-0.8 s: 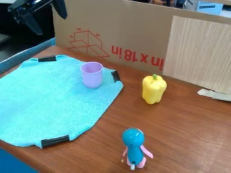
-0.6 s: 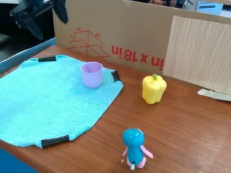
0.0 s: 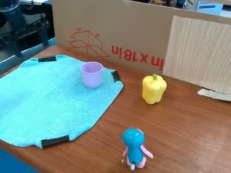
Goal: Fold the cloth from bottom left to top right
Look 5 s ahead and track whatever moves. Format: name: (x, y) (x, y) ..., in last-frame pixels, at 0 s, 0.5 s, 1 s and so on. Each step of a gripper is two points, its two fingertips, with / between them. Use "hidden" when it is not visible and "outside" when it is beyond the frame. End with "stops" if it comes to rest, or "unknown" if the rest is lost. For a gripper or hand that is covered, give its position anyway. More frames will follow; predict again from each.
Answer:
turquoise cloth: (51, 99) (51, 99) (51, 99) (51, 99) (51, 99) (49, 99) (49, 99) (56, 99) (63, 100) (69, 98) (74, 94)
black robot gripper: (20, 57)/(46, 46) (8, 78)/(23, 66) (0, 90)/(9, 79) outside outside outside outside (8, 95)/(16, 94) (42, 83)/(51, 82) (65, 72)/(73, 70) (79, 67)/(87, 64)

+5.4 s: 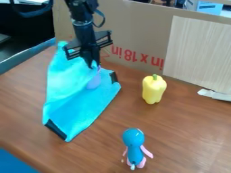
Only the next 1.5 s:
black robot gripper: (91, 68)/(98, 66) (99, 68)/(107, 64) (99, 72)/(115, 65) (97, 69)/(119, 61)

